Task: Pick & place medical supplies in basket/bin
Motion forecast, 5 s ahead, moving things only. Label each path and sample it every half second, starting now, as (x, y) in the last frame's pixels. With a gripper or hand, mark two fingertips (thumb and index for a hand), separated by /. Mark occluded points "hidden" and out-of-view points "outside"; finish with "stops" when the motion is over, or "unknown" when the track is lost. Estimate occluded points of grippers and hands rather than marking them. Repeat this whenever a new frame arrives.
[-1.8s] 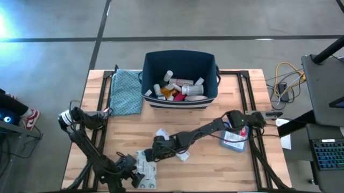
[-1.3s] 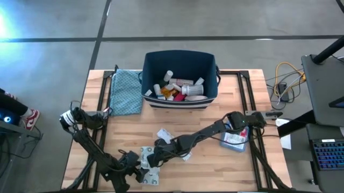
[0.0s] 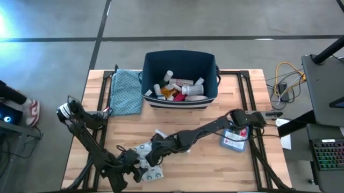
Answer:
white patterned pouch: (148, 162) (161, 133) (175, 104) (188, 75) (185, 78) (182, 82) stops
slim white box with colorful front: (173, 141) (173, 141) (173, 141) (173, 142) (173, 142) (173, 142) (173, 142) (173, 142) (173, 142) (173, 142) (165, 140)
human hand: outside outside outside outside outside outside (28, 11)/(35, 14) (44, 19)/(50, 23) (61, 33)/(67, 37) (74, 30)/(80, 33) (50, 28)/(56, 32)
robot's left gripper: (143, 161)/(149, 169) (143, 151)/(148, 158) (142, 144)/(143, 154) (145, 149)/(146, 158) stops
robot's right gripper: (148, 155)/(153, 151) (153, 139)/(158, 135) (172, 112)/(178, 108) (186, 71)/(193, 68) (180, 81)/(190, 70) (189, 147)/(193, 131) (187, 163)/(190, 149) (176, 153)/(182, 141) (175, 147)/(182, 137) (175, 147)/(182, 136) (173, 145)/(175, 141)

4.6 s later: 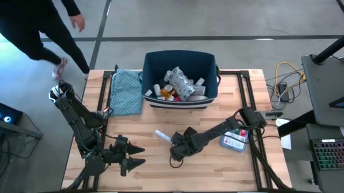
slim white box with colorful front: (173, 142) (163, 139) (173, 76) (173, 81) (172, 86) (172, 91) stops
blue first aid kit: (235, 136) (235, 136) (235, 136) (235, 136) (235, 136) (235, 136) (234, 136) (218, 138) (197, 147) (190, 150) (183, 154)
human hand: (74, 28)/(80, 32) (44, 28)/(49, 33) (5, 24)/(1, 28) outside outside outside outside outside outside outside outside
robot's left gripper: (145, 150)/(146, 160) (145, 151)/(146, 160) (143, 154)/(144, 163) (144, 151)/(144, 160) (144, 150)/(145, 159) (147, 144)/(149, 154) (148, 145)/(149, 155) (147, 147)/(149, 156) (147, 147)/(149, 156) (147, 149)/(151, 153) (153, 158)/(159, 162)
robot's right gripper: (176, 146)/(182, 137) (168, 143)/(169, 141) (180, 85)/(182, 83) (188, 75)/(193, 71) (192, 110)/(198, 97) (219, 154)/(230, 146) (229, 140)/(241, 140) (209, 142)/(220, 140) (187, 148)/(195, 145) (199, 147)/(208, 144) (189, 153)/(196, 151)

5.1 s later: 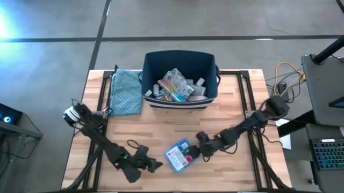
blue first aid kit: (181, 155) (175, 156) (174, 154) (170, 142) (166, 103) (181, 92) stops
robot's left gripper: (156, 160)/(163, 163) (167, 162)/(174, 164) (169, 157)/(175, 162) (169, 144)/(174, 150) (156, 94)/(162, 101) (145, 75)/(153, 83) (148, 121)/(152, 131) (147, 139)/(150, 146) (155, 131)/(149, 145) (138, 107)/(132, 119) (122, 107)/(114, 118)
robot's right gripper: (187, 153)/(195, 150) (180, 156)/(186, 151) (176, 159)/(181, 152) (172, 149)/(175, 141) (167, 106)/(170, 100) (186, 74)/(192, 70) (182, 90)/(188, 81) (187, 131)/(190, 120) (204, 141)/(204, 128) (212, 143)/(207, 132) (218, 125)/(213, 117)

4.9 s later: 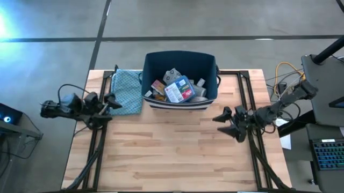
robot's left gripper: (126, 108)/(118, 119) (128, 108)/(121, 118) (126, 111)/(119, 123) (131, 114)/(126, 127) (135, 117)/(130, 128) (135, 112)/(131, 123) (136, 112)/(132, 123) (139, 115)/(136, 126) (141, 117)/(139, 128) (143, 119)/(140, 130) (143, 120)/(141, 130)
robot's right gripper: (217, 130)/(212, 121) (220, 120)/(217, 112) (223, 121)/(220, 113) (220, 118)/(218, 109) (218, 114)/(219, 105) (219, 106)/(221, 99) (220, 97)/(224, 91) stops

